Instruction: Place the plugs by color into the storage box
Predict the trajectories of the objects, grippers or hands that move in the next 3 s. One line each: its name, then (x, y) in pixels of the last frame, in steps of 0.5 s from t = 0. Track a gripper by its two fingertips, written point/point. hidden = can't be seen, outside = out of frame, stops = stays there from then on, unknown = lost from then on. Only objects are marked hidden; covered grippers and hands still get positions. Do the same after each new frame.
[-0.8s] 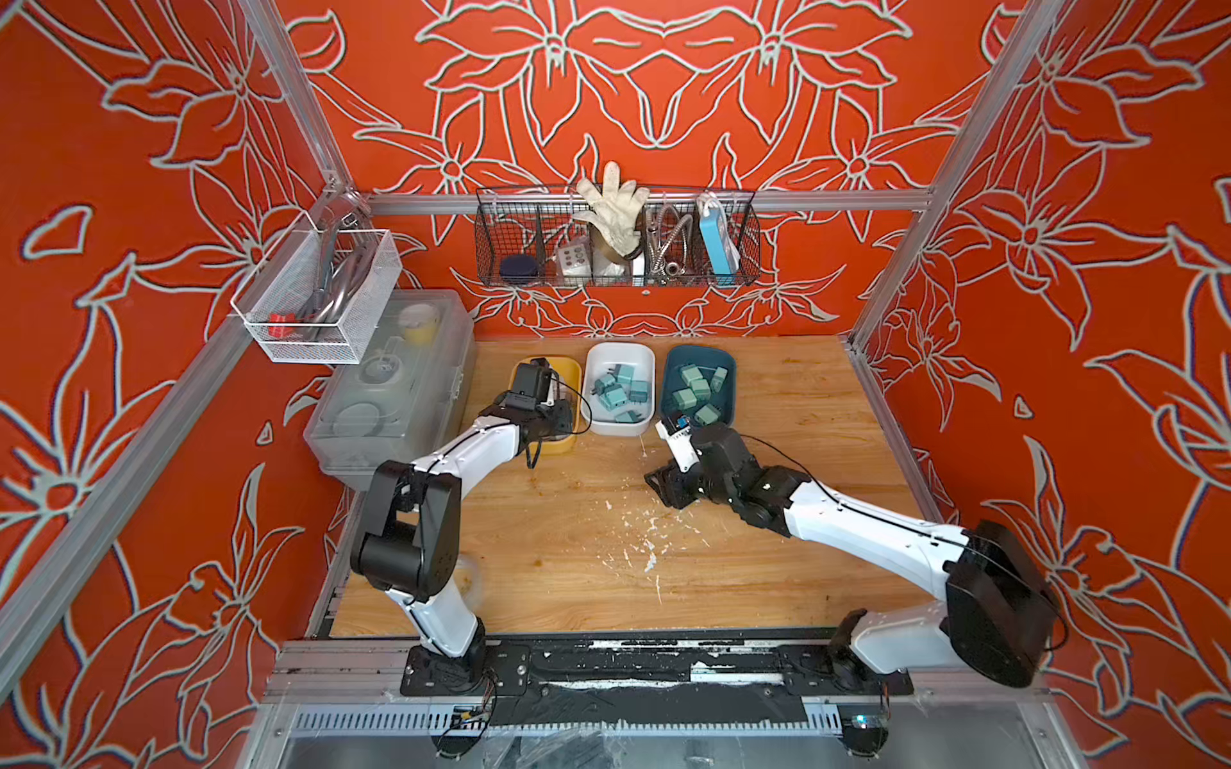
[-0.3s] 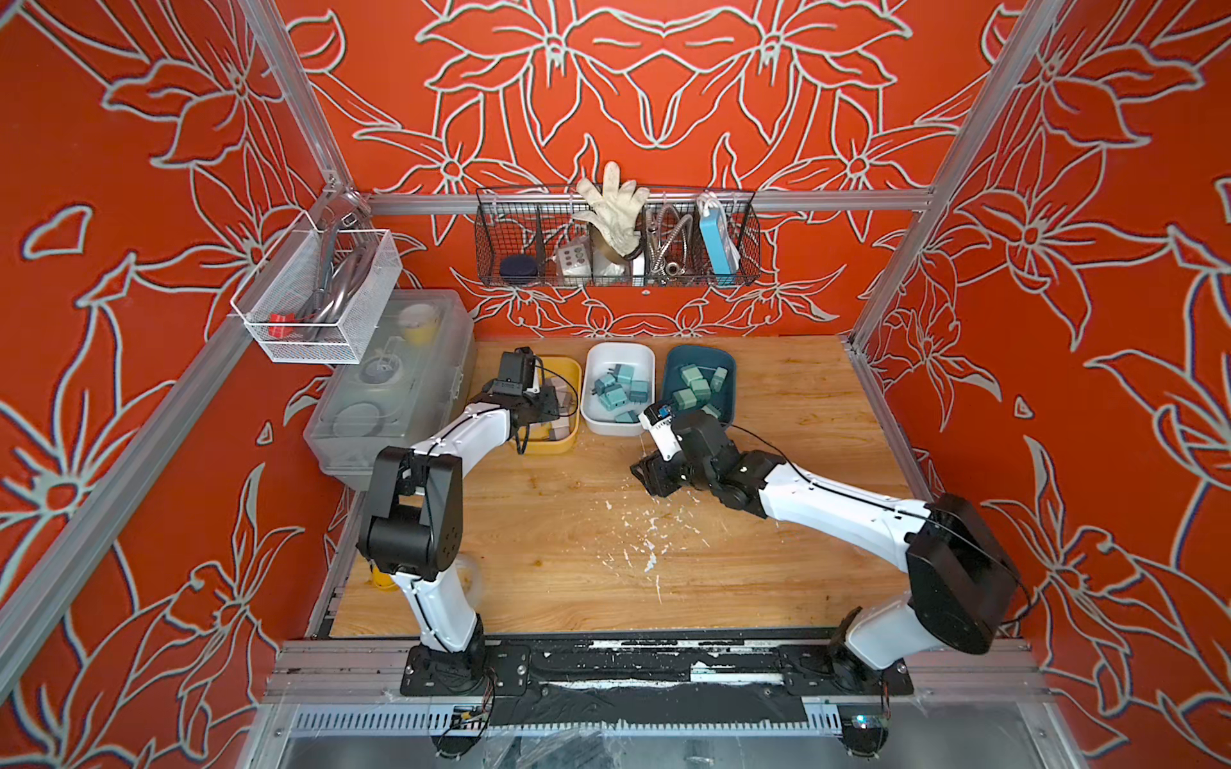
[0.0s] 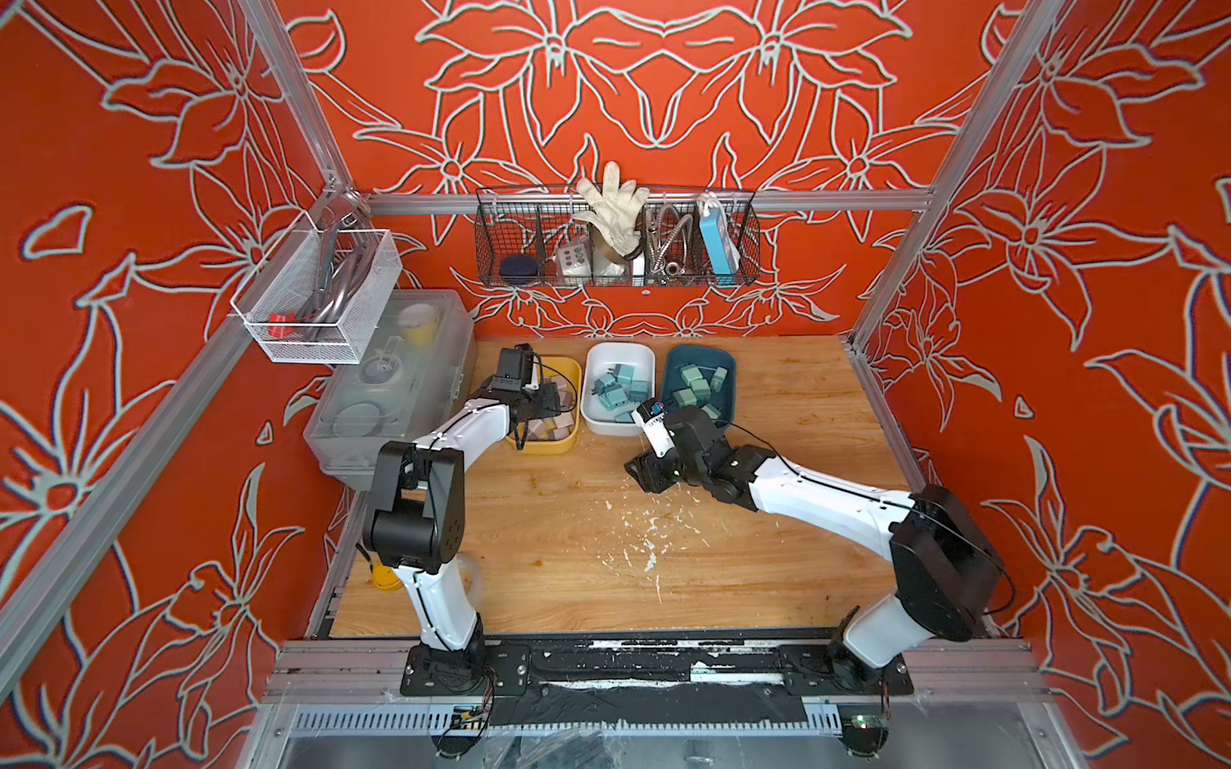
robot's left gripper: (532, 402)/(559, 398) (532, 412)/(559, 408) (521, 433)/(549, 430) (511, 448)/(540, 452) (489, 462)/(516, 461) (486, 458)/(530, 459) (485, 458)/(528, 459)
robot's right gripper: (625, 467)/(647, 454) (625, 470)/(647, 457) (660, 461)/(687, 446) (772, 460)/(808, 452) (782, 457)/(813, 452) (789, 448)/(837, 449) (788, 449)/(837, 450)

